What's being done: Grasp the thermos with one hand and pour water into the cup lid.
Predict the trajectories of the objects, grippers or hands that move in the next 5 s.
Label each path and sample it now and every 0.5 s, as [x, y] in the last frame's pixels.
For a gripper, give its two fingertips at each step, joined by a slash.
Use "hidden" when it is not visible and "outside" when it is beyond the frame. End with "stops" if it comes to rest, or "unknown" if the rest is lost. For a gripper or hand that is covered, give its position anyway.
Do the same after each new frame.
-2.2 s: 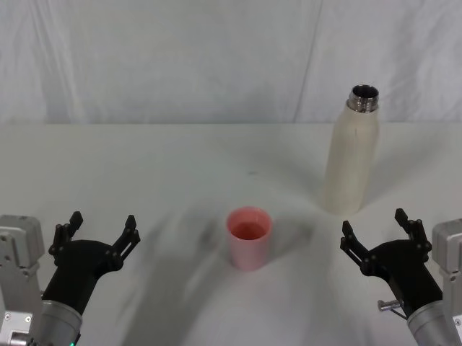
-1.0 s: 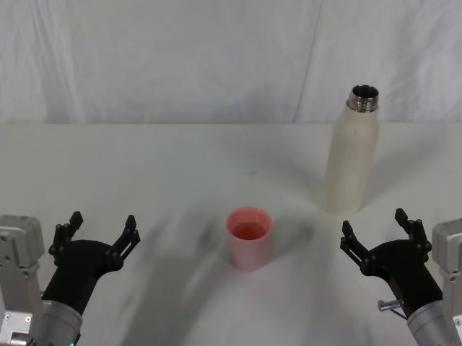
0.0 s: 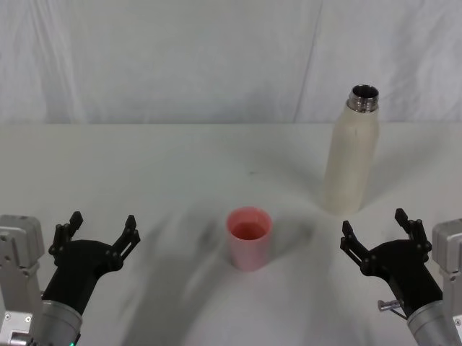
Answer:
robot's right gripper: [346, 220]/[396, 210] [346, 220]/[396, 210] [346, 220]/[396, 210] [347, 215]/[397, 204] [345, 204]/[396, 193] [347, 193]/[396, 181] [344, 187]/[390, 176] [336, 180]/[380, 170] [335, 179]/[377, 171] [334, 169]/[375, 162] [332, 160]/[372, 154]

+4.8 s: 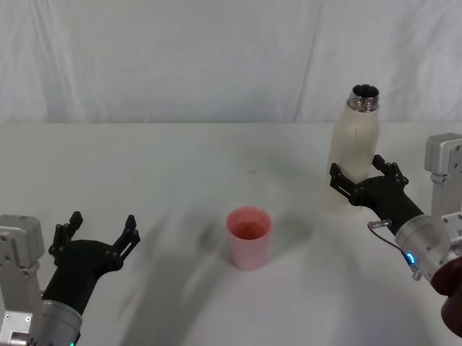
cream thermos bottle: [352, 154] [352, 154] [352, 154] [349, 152] [349, 153] [350, 153] [352, 147] [356, 138] [364, 136] [360, 147] [347, 166]
robot's right gripper: [332, 162]/[373, 156] [332, 160]/[372, 154] [328, 159]/[368, 153] [324, 158]/[363, 152] [324, 158]/[363, 152] [325, 158]/[363, 152] [325, 158]/[363, 152] [331, 143]/[370, 135] [344, 143]/[386, 125] [337, 163]/[379, 138] [327, 181]/[365, 149]

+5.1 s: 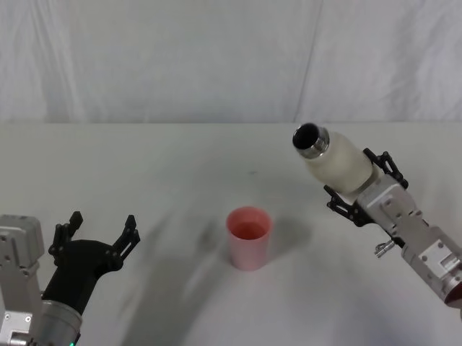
cream thermos bottle: [344, 170] [342, 174] [340, 177] [338, 178] [334, 174] [324, 170] [319, 169] stops
robot's right gripper: [326, 184]/[363, 151] [329, 189]/[363, 155] [324, 192]/[353, 157] [327, 190]/[352, 154] [324, 185]/[346, 149] [313, 182]/[333, 146] [309, 183]/[328, 147] stops

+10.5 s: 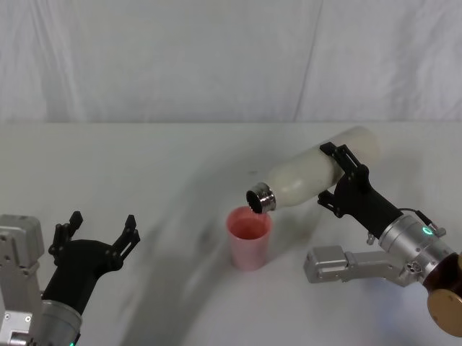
cream thermos bottle: [315, 169] [315, 169] [315, 169] [314, 168] [314, 167] [314, 165] [324, 157] [349, 143] [371, 133] [379, 138] [376, 143]
robot's right gripper: [309, 180]/[321, 145] [309, 181]/[321, 146] [309, 181]/[321, 146] [308, 181]/[320, 146] [308, 180]/[320, 144] [303, 180]/[318, 143] [308, 173]/[335, 136] [330, 151]/[371, 123] [349, 141]/[391, 127] [354, 146]/[393, 140] [350, 149]/[389, 143]

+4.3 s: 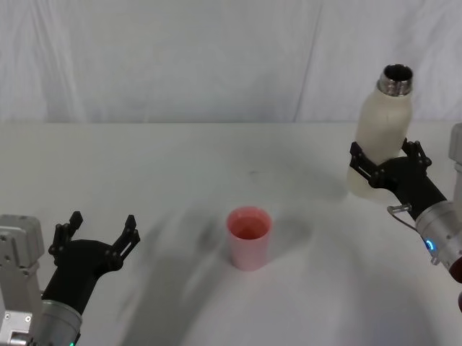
cream thermos bottle: [380, 136] [377, 141] [372, 143] [366, 143] [359, 145] stops
robot's right gripper: [354, 142]/[395, 135] [352, 148]/[391, 143] [347, 149]/[386, 143] [341, 150]/[379, 143] [335, 150]/[373, 144] [335, 153]/[373, 146] [335, 153]/[372, 146] [334, 152]/[373, 146] [334, 152]/[373, 146] [336, 155]/[375, 148] [341, 164]/[381, 156]

